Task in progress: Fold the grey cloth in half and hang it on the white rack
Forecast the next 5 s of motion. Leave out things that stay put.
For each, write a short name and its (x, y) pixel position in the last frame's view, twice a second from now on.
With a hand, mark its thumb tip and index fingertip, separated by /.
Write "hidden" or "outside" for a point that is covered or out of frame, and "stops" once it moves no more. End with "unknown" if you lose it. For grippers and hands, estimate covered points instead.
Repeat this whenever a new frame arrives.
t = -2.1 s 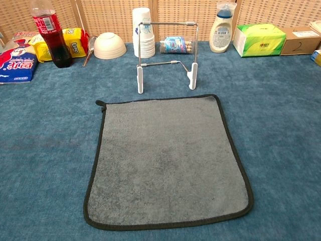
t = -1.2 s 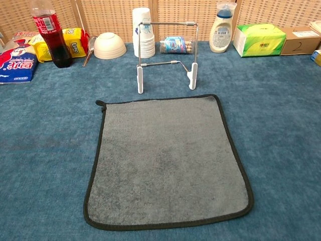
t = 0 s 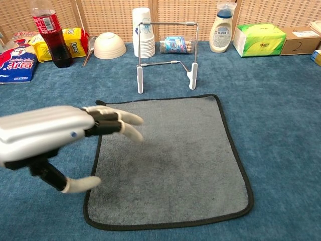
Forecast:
grey and blue cloth: (167, 162) (167, 162) (167, 162) (167, 162) (167, 161) (167, 161) (168, 160) (168, 160) (168, 159) (167, 157) (166, 155)
left robot hand: (99, 180)/(141, 140) (126, 206)/(171, 165) (149, 226)/(193, 185) (161, 229)/(204, 190) (168, 227)/(209, 188) (171, 218)/(207, 183) (172, 211)/(202, 179) (170, 208)/(187, 189) (169, 203)/(180, 189) (166, 196)/(172, 186) (163, 185)/(162, 179)

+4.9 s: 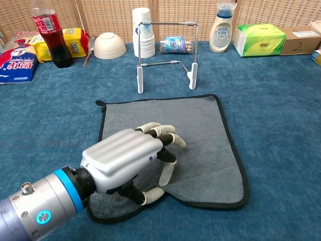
grey and blue cloth: (166, 156) (164, 149) (165, 137) (165, 129) stops
left robot hand: (163, 191)/(162, 185) (162, 160)/(161, 154) (160, 130)/(160, 124) (161, 112)/(161, 107) (165, 113)/(166, 108) (167, 109)/(171, 103) (165, 111)/(179, 90) (167, 110)/(186, 84) (147, 116)/(168, 88) (127, 124)/(145, 96) (119, 117)/(133, 92)

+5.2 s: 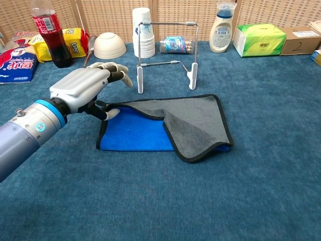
left robot hand: (119, 110)/(131, 86) (112, 111)/(124, 89) (117, 113)/(126, 96) (120, 112)/(123, 103) (123, 110)/(120, 106) (122, 105)/(119, 100) (121, 105)/(119, 100) stops

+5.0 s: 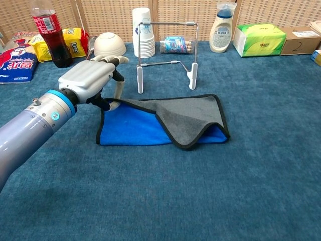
left robot hand: (119, 103)/(116, 99) (117, 101)/(114, 97) (116, 100)/(112, 97) (114, 105)/(109, 101) (113, 102)/(108, 99) (117, 94)/(118, 71) (115, 95)/(121, 60) (113, 100)/(123, 60) (98, 103)/(111, 58) (72, 106)/(87, 57) outside

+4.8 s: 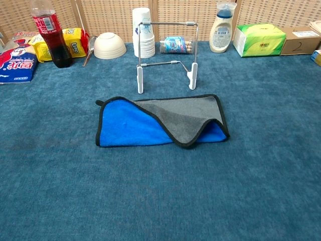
right robot hand: outside (260, 130)/(228, 82) (231, 140)/(200, 97) (213, 140)/(185, 100) (201, 140)/(172, 102) (199, 132)/(172, 91) (200, 114)/(179, 74) (202, 106)/(186, 69) (206, 109)/(188, 71) (209, 105)/(197, 68) (211, 103)/(204, 67)

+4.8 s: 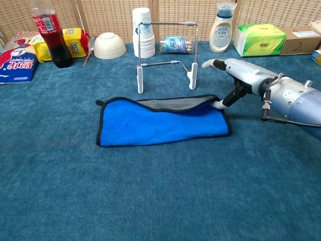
left robot hand: outside outside outside outside outside outside outside outside outside (38, 109)/(70, 75) (74, 118)/(107, 86)
right robot hand: (211, 103)/(203, 66) (211, 102)/(205, 67) (211, 100)/(207, 67) (214, 98)/(212, 65) (221, 93)/(219, 58) (244, 83)/(241, 41) (306, 89)/(295, 35) outside outside outside outside

